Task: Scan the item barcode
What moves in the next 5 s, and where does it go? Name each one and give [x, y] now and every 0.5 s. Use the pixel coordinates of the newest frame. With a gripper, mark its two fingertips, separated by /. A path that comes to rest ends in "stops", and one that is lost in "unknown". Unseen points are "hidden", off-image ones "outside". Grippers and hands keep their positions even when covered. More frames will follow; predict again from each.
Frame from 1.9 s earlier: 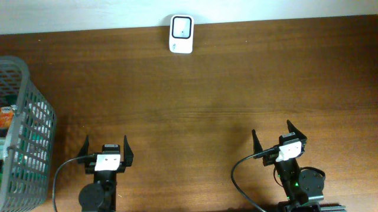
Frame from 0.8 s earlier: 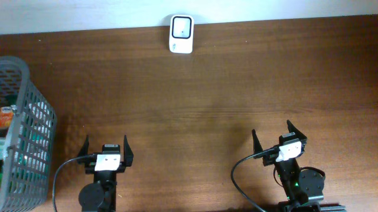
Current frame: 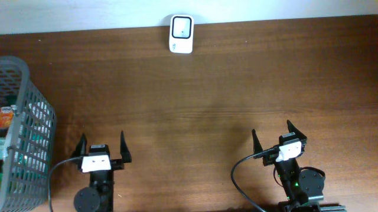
green-lidded jar: hidden hidden hidden hidden hidden hidden hidden hidden [50, 56] [151, 79] [200, 96]
robot's left gripper: [87, 131]/[122, 129] [94, 75]/[131, 80] [15, 69]/[56, 55] outside outside outside/[11, 168] outside/[14, 169] outside [14, 37]/[40, 28] [150, 65]/[170, 68] [199, 87]/[214, 92]

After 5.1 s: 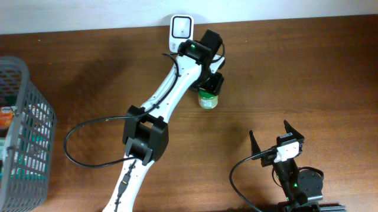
green-lidded jar: [208, 98] [214, 98] stops
green 3M gloves package: [18, 143] [18, 143] [18, 143] [18, 143] [18, 143] [18, 143] [18, 143] [17, 142] [23, 105] [74, 86] [154, 107]
robot's left gripper: [206, 86]/[221, 92] [208, 92]/[231, 101] [176, 42]/[206, 49] [34, 34]/[68, 20] outside outside/[9, 110] [9, 122]/[35, 113] [30, 129]/[30, 129] outside [77, 75]/[77, 75] [156, 99]/[156, 99]

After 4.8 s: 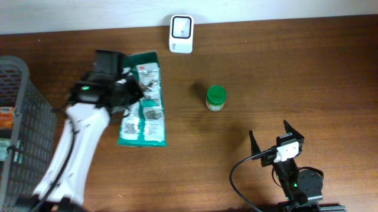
green 3M gloves package: [142, 99] [171, 118] stops
mint-green soft packet: [7, 150] [7, 150] hidden hidden hidden [7, 150] [7, 150] [3, 139] [59, 116] [118, 100] [128, 120]
robot's left gripper: [135, 90]/[135, 90] [147, 112]/[171, 99] [69, 68]/[103, 56] outside/[2, 122] outside/[6, 129] outside/[5, 109] outside/[10, 129] [12, 144]/[15, 138] [33, 78]/[38, 73] [123, 106]/[129, 105] [122, 117]/[143, 113]

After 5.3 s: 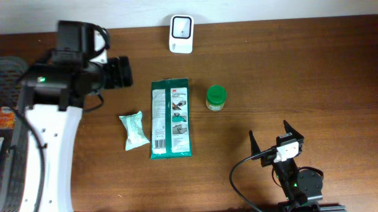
small orange packet: [6, 117] [6, 117] [6, 117] hidden hidden hidden [143, 103] stops
robot's left gripper: [105, 74]/[134, 70] outside outside/[14, 115] [3, 114]/[18, 111] outside [115, 65]/[119, 67] [135, 94]/[160, 101] [94, 26]/[133, 27] outside outside outside/[3, 161]

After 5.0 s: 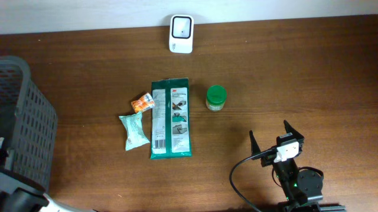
green 3M gloves package: [171, 118] [171, 118] [171, 118] [171, 118] [171, 118] [181, 115] stops
mint-green soft packet: [134, 130] [134, 130] [134, 130] [134, 130] [134, 130] [155, 128] stops
small orange packet: [143, 103] [143, 103] [143, 103] [143, 103] [143, 103] [154, 99] stops
white tube with gold cap: hidden hidden hidden [33, 126] [110, 114] [139, 118] stops
robot's left gripper: outside/[6, 160] outside/[4, 154] outside outside [111, 105]/[111, 105] [131, 116]/[145, 112] [101, 106]/[132, 102] [37, 87]/[77, 89] stops
robot's right gripper: [252, 132]/[282, 122] [252, 132]/[282, 122] [252, 132]/[282, 122] [252, 132]/[282, 122] [252, 132]/[282, 122] [252, 132]/[282, 122] [252, 132]/[282, 122] [252, 132]/[282, 122] [252, 132]/[282, 122] [252, 132]/[282, 122] [243, 135]/[271, 118]

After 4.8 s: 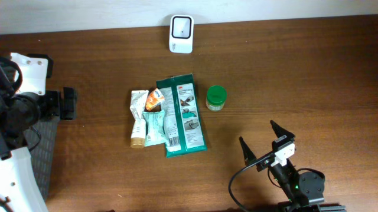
green-lidded jar: [216, 98] [216, 98] [216, 98] [216, 98] [219, 99] [228, 106] [224, 111] [221, 113] [223, 114] [223, 112] [205, 98]
robot's right gripper: [241, 138]/[268, 123] [238, 102]/[265, 91] [218, 87]/[243, 87] [204, 93]/[228, 93] [206, 98]/[222, 95] [223, 117]/[222, 105] [209, 95]/[228, 78] [210, 95]/[236, 93] [211, 111]/[236, 108] [218, 113]/[230, 108] [216, 113]/[223, 104]

